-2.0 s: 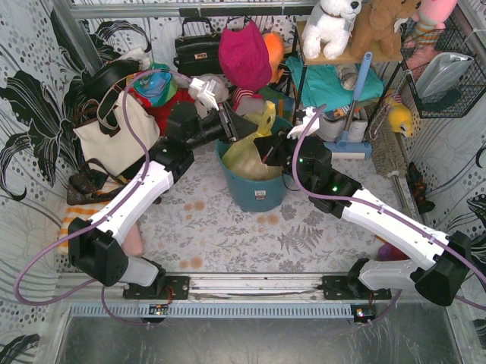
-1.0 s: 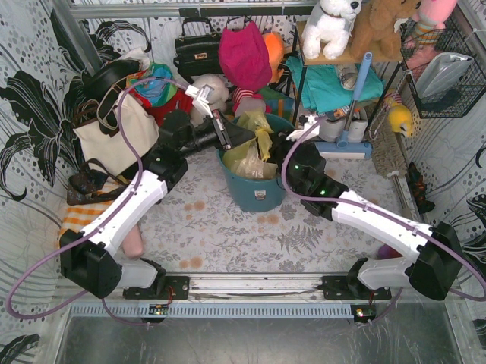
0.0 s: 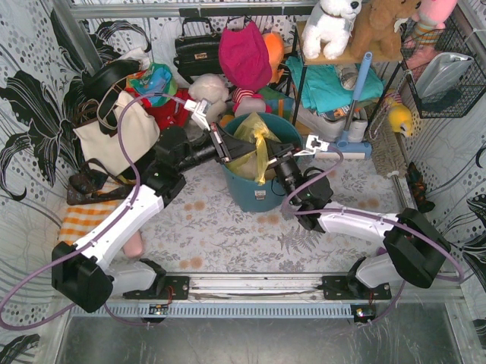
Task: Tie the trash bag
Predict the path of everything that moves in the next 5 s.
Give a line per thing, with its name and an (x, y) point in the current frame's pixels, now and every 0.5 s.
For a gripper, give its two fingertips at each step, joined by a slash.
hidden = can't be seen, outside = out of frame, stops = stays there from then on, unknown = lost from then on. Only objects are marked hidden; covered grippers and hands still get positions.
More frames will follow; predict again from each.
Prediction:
robot's left gripper: (257, 146)/(257, 146) (253, 146)/(256, 146) (236, 115)/(250, 119) (244, 124)/(252, 127) (247, 130)/(247, 130) (244, 144)/(246, 146) (232, 115)/(247, 124) (253, 123)/(253, 123) (258, 148)/(258, 148) (258, 164)/(258, 164) (247, 162)/(254, 169)

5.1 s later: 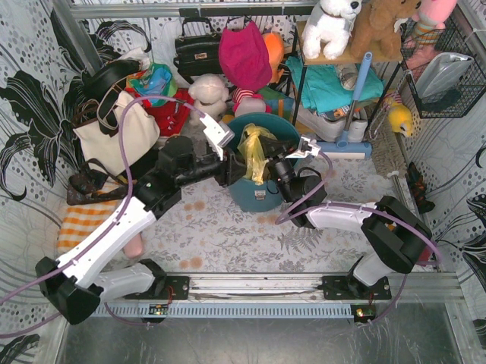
yellow trash bag: (255, 153) (249, 153) (246, 153) (247, 154) (248, 155) (245, 154) stops
robot's left gripper: (248, 162)/(254, 170) (215, 143)/(228, 150) (226, 138)/(240, 147) (241, 143)/(246, 146) (246, 154)/(251, 160) (218, 142)/(230, 149) (224, 128)/(236, 127) (231, 127)/(231, 127) (229, 123)/(234, 122) (228, 129)/(237, 128) (232, 127)/(232, 127)
robot's right gripper: (248, 130)/(248, 130) (233, 135)/(233, 135) (230, 134)/(230, 134) (235, 129)/(235, 129) (237, 128)/(237, 128) (230, 134)/(230, 134) stops

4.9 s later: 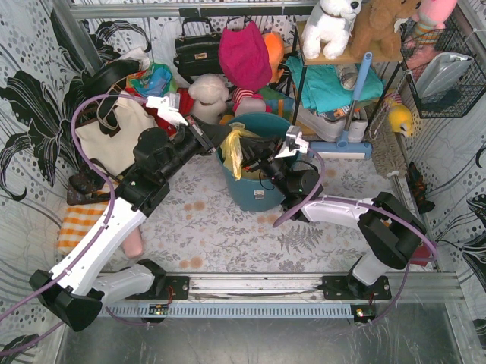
yellow trash bag: (242, 152) (243, 152) (247, 153) (246, 151) (246, 151) (245, 151) (245, 152) (249, 150) (252, 149) stops
robot's left gripper: (232, 127)/(232, 127) (233, 124)/(233, 124) (241, 119)/(241, 119) (225, 125)/(235, 126) (234, 134)/(240, 135) (234, 147)/(242, 148) (233, 151)/(239, 152) (223, 150)/(228, 150) (216, 137)/(227, 140) (232, 133)/(241, 137) (250, 161)/(259, 162)
robot's right gripper: (229, 134)/(229, 134) (230, 137)/(233, 133) (244, 143)/(245, 141) (241, 135)/(241, 135) (237, 131)/(237, 131) (230, 129)/(230, 129) (226, 131)/(228, 128) (236, 139)/(241, 133) (245, 152)/(251, 147) (257, 158)/(264, 152) (256, 157)/(262, 153)

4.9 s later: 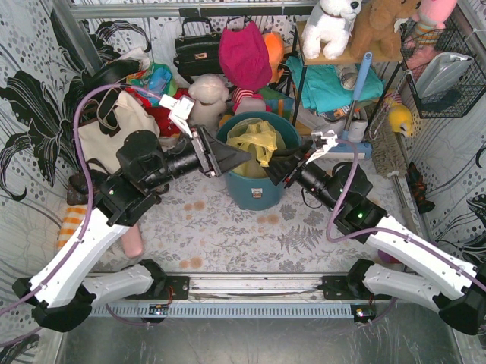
robot's left gripper: (245, 153)/(253, 155) (253, 163)/(263, 162) (261, 157)/(269, 155) (263, 154)/(263, 154) (261, 155)/(261, 155) (260, 156)/(260, 156) (261, 153)/(261, 153) (263, 153)/(263, 153) (263, 153)/(263, 153) (259, 154)/(259, 154) (253, 167)/(253, 167)
robot's right gripper: (258, 157)/(264, 152) (255, 154)/(257, 153) (249, 156)/(249, 155) (255, 158)/(258, 155) (265, 144)/(275, 134) (268, 140)/(270, 138) (275, 139)/(275, 139) (269, 154)/(269, 154) (256, 143)/(256, 143) (245, 136)/(245, 136) (237, 132)/(237, 132)

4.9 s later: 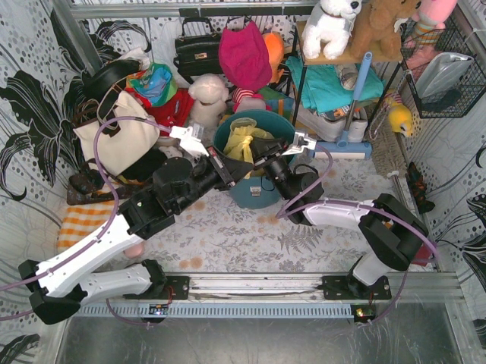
robot's left gripper: (254, 165)/(254, 165) (248, 169)/(249, 169) (219, 158)/(227, 157) (215, 137)/(229, 136) (228, 146)/(239, 145) (222, 143)/(235, 142) (220, 129)/(231, 125) (228, 129)/(238, 122) (236, 127)/(240, 123) stops

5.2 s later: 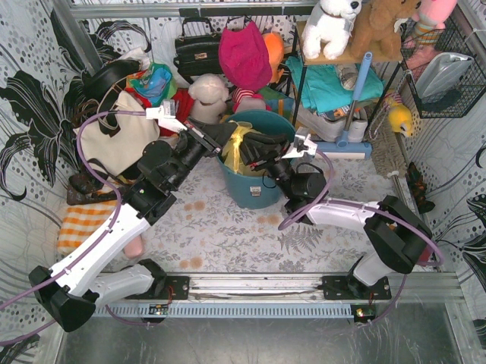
yellow trash bag: (242, 149) (246, 150) (249, 149) (249, 149) (250, 150) (252, 152) stops
robot's left gripper: (236, 123)/(237, 123) (239, 122)/(239, 122) (243, 122)/(243, 122) (243, 123)/(243, 123) (243, 122)/(243, 122) (241, 113)/(241, 113) (240, 112)/(240, 112) (245, 109)/(245, 109) (240, 108)/(254, 121) (225, 113)/(242, 111) (237, 117)/(250, 112)
robot's right gripper: (235, 133)/(238, 129) (250, 141)/(255, 135) (235, 155)/(239, 152) (232, 156)/(233, 155) (242, 160)/(242, 160) (251, 169)/(251, 169) (261, 180)/(261, 180) (265, 195)/(265, 195) (267, 185)/(267, 185) (267, 181)/(267, 181) (275, 172)/(284, 168)

